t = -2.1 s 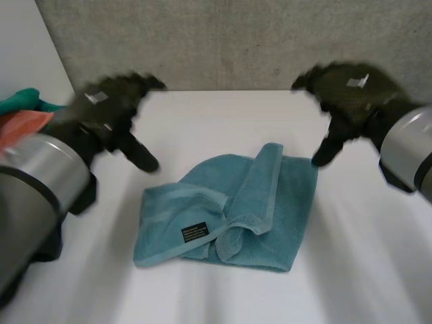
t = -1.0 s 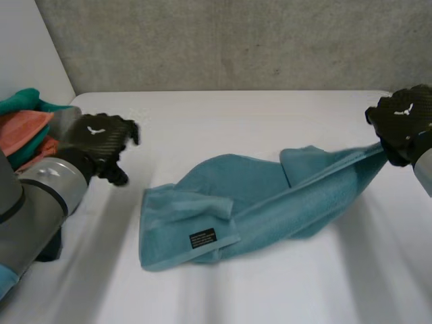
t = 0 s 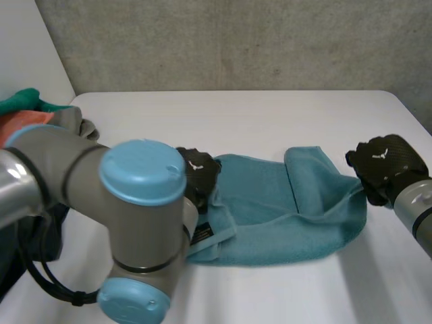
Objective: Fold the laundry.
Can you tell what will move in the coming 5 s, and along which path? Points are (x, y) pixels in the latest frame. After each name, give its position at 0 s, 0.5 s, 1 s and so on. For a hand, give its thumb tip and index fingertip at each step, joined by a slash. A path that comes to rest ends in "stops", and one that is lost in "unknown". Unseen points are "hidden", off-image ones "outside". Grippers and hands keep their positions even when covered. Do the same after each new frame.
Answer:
teal towel: (252, 208) (260, 198) (260, 182) (229, 55) (234, 158) (240, 170) (243, 171) (243, 171) (249, 164) (263, 147) (260, 156)
left robot hand: (204, 208)/(217, 177) (115, 199)/(128, 169) (121, 140)/(134, 115) outside (140, 201)/(144, 171) (141, 207)/(149, 178) (154, 219)/(160, 188) (159, 222)/(164, 193) (136, 196)/(141, 170) (88, 147)/(100, 120) (103, 139)/(119, 111)
right robot hand: (373, 201)/(350, 163) (431, 169)/(408, 144) (400, 138)/(377, 111) outside (365, 174)/(350, 141) (405, 193)/(389, 157) (418, 180)/(406, 141) (419, 178)/(406, 139) (418, 179)/(406, 140) outside (427, 170)/(407, 148)

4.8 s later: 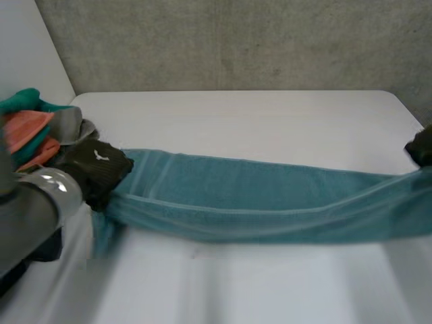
teal towel: (260, 201) (260, 88) (243, 64) (240, 145) (240, 162) (241, 163) (242, 159) (243, 157) (243, 182) (246, 202) (261, 183)
left robot hand: (103, 206)/(126, 174) (105, 39)/(108, 17) (110, 108)/(121, 78) (117, 191)/(130, 165) (116, 200)/(124, 179) (129, 194)/(135, 177) (119, 189)/(124, 170) (109, 193)/(117, 170) (82, 235)/(101, 211) (78, 216)/(105, 188) (118, 172)/(133, 149)
right robot hand: (427, 170)/(407, 148) outside (397, 100)/(389, 62) (399, 178)/(384, 144) (405, 191)/(390, 158) (411, 184)/(399, 150) (415, 180)/(404, 146) (417, 177)/(407, 143) (427, 205)/(407, 171) (431, 206)/(428, 178) (413, 166)/(401, 138)

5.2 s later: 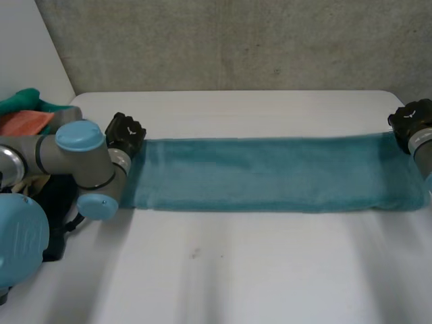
teal towel: (267, 175) (260, 181) stops
left robot hand: (134, 154)/(144, 134) (129, 150)/(139, 105) (122, 160)/(132, 100) (121, 166)/(131, 106) (121, 166)/(131, 105) (120, 165)/(130, 104) (119, 165)/(130, 103) (119, 165)/(129, 103) (119, 164)/(129, 103) stops
right robot hand: (405, 150)/(390, 122) (410, 164)/(391, 116) (413, 190)/(397, 142) (415, 199)/(400, 155) (414, 199)/(399, 155) (416, 198)/(400, 152) (416, 199)/(400, 151) (416, 200)/(400, 151) (416, 201)/(400, 152) (415, 201)/(399, 152) (409, 204)/(396, 163)

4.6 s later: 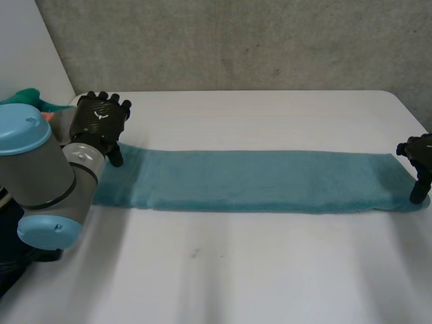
teal towel: (260, 181) (259, 181) (276, 183) (294, 185) (263, 185) (244, 184) (244, 184) (244, 184) (256, 186) (234, 191) (213, 196)
left robot hand: (118, 164)/(128, 103) (116, 165)/(125, 105) (114, 164)/(123, 103) (112, 162)/(121, 99) (110, 160)/(117, 96) (134, 169)/(144, 108) (185, 187)/(200, 131) (173, 178)/(187, 115) (164, 177)/(176, 115) (149, 165)/(156, 102) (175, 194)/(184, 136)
right robot hand: (415, 201)/(399, 153) (407, 205)/(396, 166) outside outside outside (209, 207)/(190, 180) (317, 213)/(300, 168) (333, 217)/(320, 188) (343, 199)/(326, 169) (242, 203)/(219, 179) (216, 209)/(196, 173)

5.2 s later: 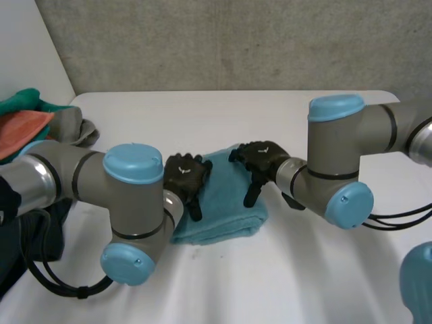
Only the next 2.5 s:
left robot hand: (197, 219)/(209, 164) (184, 198)/(198, 137) (161, 184)/(168, 119) (137, 170)/(138, 101) (142, 174)/(143, 105) (142, 174)/(143, 105)
right robot hand: (248, 205)/(231, 159) (256, 190)/(236, 138) (261, 203)/(251, 149) (267, 217)/(267, 160) (252, 229)/(253, 180) (252, 209)/(254, 176)

